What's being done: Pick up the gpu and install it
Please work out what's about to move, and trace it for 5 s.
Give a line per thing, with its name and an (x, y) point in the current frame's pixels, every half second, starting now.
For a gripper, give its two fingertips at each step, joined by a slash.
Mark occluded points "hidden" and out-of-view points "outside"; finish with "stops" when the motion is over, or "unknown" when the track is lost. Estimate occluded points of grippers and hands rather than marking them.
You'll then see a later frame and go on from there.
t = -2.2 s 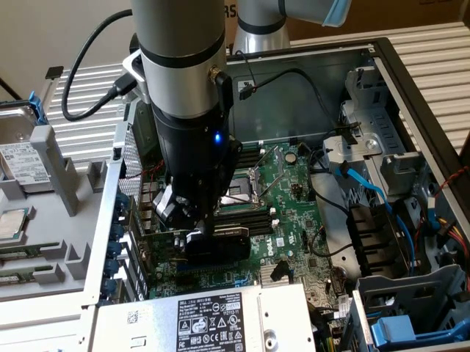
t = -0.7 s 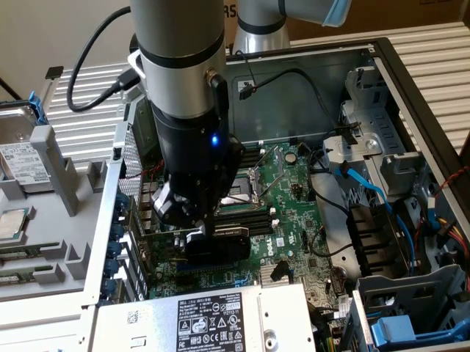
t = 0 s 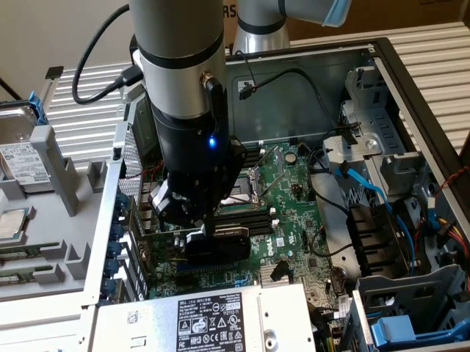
black robot gripper: (209, 236)/(209, 231) (209, 236)/(209, 231) (209, 236)/(209, 231) (209, 237)/(209, 232) (207, 237)/(207, 232) (205, 238)/(205, 232) (203, 238)/(203, 232) (195, 237)/(195, 232) (186, 236)/(186, 231) stops

